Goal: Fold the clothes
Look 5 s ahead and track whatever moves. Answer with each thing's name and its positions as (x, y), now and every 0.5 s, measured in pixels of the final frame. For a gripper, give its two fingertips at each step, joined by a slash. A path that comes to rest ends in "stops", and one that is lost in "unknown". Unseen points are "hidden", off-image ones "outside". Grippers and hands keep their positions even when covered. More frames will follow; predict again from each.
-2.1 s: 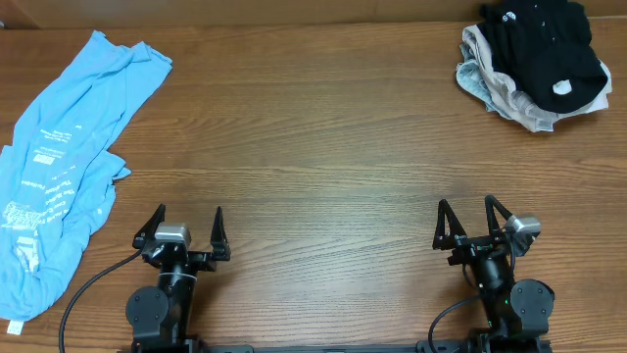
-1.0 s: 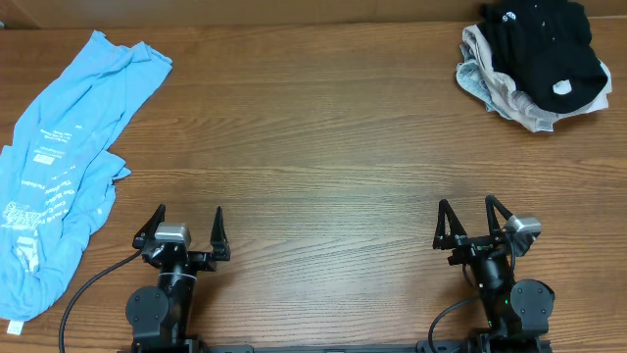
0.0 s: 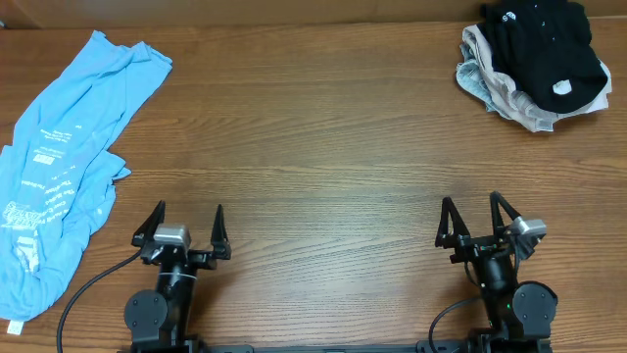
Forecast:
light blue t-shirt: (65, 169) (65, 169) (65, 169) (65, 169) (65, 169) (65, 169) (65, 169) (73, 166) (120, 146) (191, 130) (238, 126)
robot's left gripper: (165, 202)/(218, 205) (170, 206)/(222, 209) (159, 175)/(212, 174) (169, 155)/(212, 150) (117, 168)/(159, 159) (88, 182)/(128, 173) (110, 183)/(136, 177) (150, 170)/(150, 170) (254, 90)/(254, 90) (361, 45)/(361, 46) (354, 9)/(398, 34)
robot's right gripper: (444, 199)/(490, 193) (443, 197)/(491, 185) (437, 150)/(482, 152) (398, 123)/(429, 127) (371, 140)/(397, 143) (368, 142)/(394, 144) (368, 143)/(394, 146) (370, 143)/(395, 146) (389, 138)/(411, 145) (408, 143)/(430, 155) (407, 145)/(429, 158)

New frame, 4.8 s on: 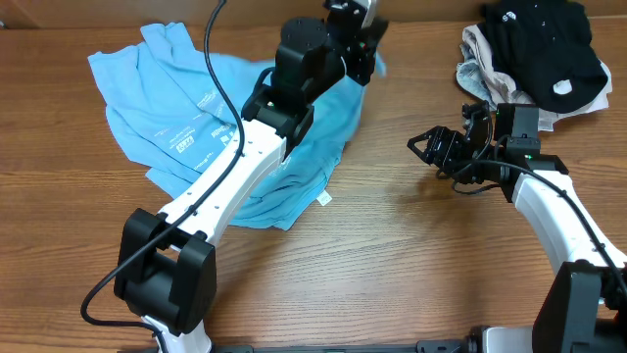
light blue t-shirt: (237, 126) (240, 127) (240, 127) (241, 127) (248, 129) (293, 129) (316, 128) (315, 128) (315, 128) (312, 129) (312, 135)
robot's left gripper: (376, 16)/(386, 22) (271, 45)/(316, 54) (196, 73)/(243, 72) (187, 79)/(236, 77) (187, 81)/(236, 80) (179, 99)/(229, 99) (137, 130)/(183, 120) (117, 145)/(153, 132) (121, 143)/(151, 130) (138, 145)/(138, 145) (113, 142)/(114, 142)
robot's right gripper: (409, 145)/(431, 157) (362, 158)/(390, 161) (327, 142)/(358, 133) (328, 169)/(351, 158) (346, 164)/(346, 164) (427, 155)/(427, 155) (448, 133)/(465, 143) (415, 133)/(434, 140) (399, 138)/(419, 142) (405, 146)/(410, 148) (424, 163)/(430, 164)

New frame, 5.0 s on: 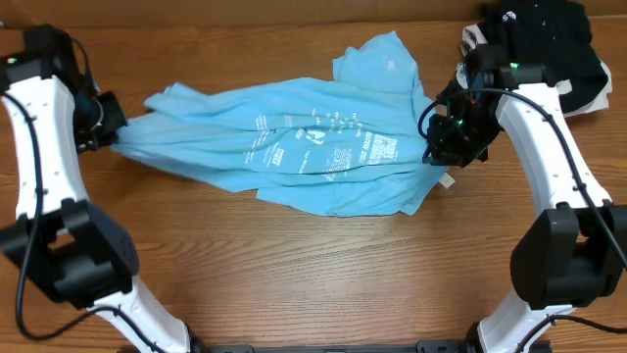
light blue t-shirt: (312, 135) (311, 136) (311, 137) (311, 138) (311, 138) (311, 138) (312, 139) (321, 146) stops
robot's left gripper: (113, 142)/(114, 142) (129, 172)/(132, 171) (133, 160)/(159, 145) (135, 182)/(161, 167) (144, 183)/(144, 183) (142, 174)/(142, 173) (141, 170)/(141, 170) (138, 165)/(138, 165) (137, 161)/(137, 160) stops
robot's right gripper: (424, 163)/(430, 164) (410, 182)/(419, 184) (408, 179)/(418, 180) (407, 179)/(418, 180) (405, 190)/(417, 193) (378, 209)/(400, 213) (404, 219)/(405, 219) (474, 222)/(477, 225) (457, 176)/(475, 184) (325, 215)/(358, 200) (337, 246)/(370, 232)

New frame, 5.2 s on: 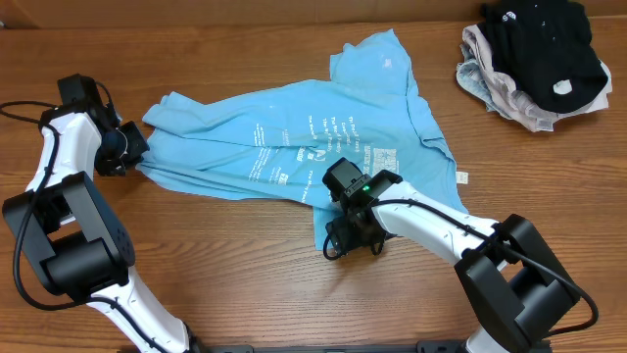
light blue t-shirt: (323, 148) (323, 148) (324, 148) (323, 154) (322, 156) (322, 157) (322, 146) (322, 126) (316, 133) (315, 137) (314, 139)
robot's left gripper: (137, 160)/(138, 159) (138, 162)/(139, 161) (138, 162)/(139, 161) (139, 161)/(140, 161) (139, 163)/(141, 163) (140, 166)/(142, 165) (143, 176)/(144, 176) (94, 115)/(94, 114) (89, 132)/(89, 132) (136, 172)/(136, 172) (159, 175)/(186, 164)
robot's right gripper: (340, 249)/(372, 236) (363, 242)/(364, 241) (414, 242)/(414, 242) (429, 232)/(443, 236) (410, 263)/(431, 270) (412, 271)/(425, 277) (423, 237)/(423, 237) (481, 136)/(482, 136) (487, 141)/(487, 141) (482, 145)/(482, 145) (482, 145)/(482, 146)

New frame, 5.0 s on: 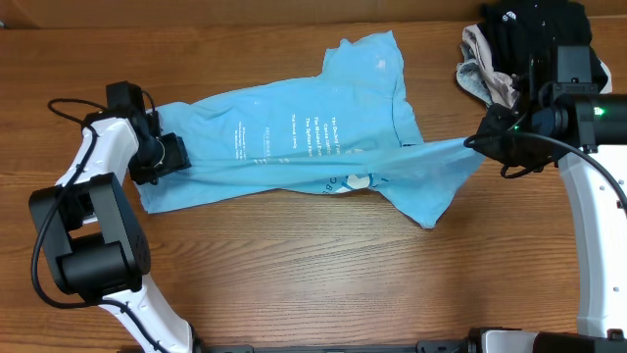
light blue t-shirt: (313, 139) (313, 139) (313, 139) (313, 139) (314, 139) (315, 138) (314, 136) (308, 122) (297, 92) (303, 123) (280, 144)
robot's left gripper: (159, 176)/(186, 165) (157, 181)/(177, 172) (149, 180)/(164, 171) (157, 180)/(169, 172) (162, 164)/(170, 159) (170, 163)/(170, 163) (164, 153)/(164, 153) (102, 51)/(102, 51) outside outside outside
robot's right gripper: (482, 146)/(482, 146) (482, 147)/(482, 147) (482, 149)/(482, 149) (482, 150)/(482, 150) (482, 149)/(482, 149) (483, 149)/(483, 149) (483, 149)/(483, 149) (494, 115)/(494, 115) (555, 53)/(555, 53) outside outside

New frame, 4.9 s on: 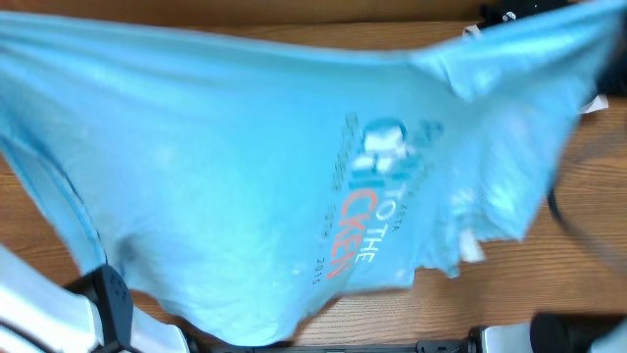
light blue t-shirt: (282, 162) (270, 71) (298, 12) (302, 24) (274, 41) (300, 84) (281, 104) (259, 52) (281, 21) (282, 62) (279, 88)
robot's left gripper: outside outside outside (18, 16)/(19, 16) (4, 8)/(5, 8) outside outside outside outside (31, 67)/(31, 67) (41, 97)/(41, 97)
robot's right gripper: outside outside outside outside outside outside outside outside outside outside (504, 53)/(504, 53)

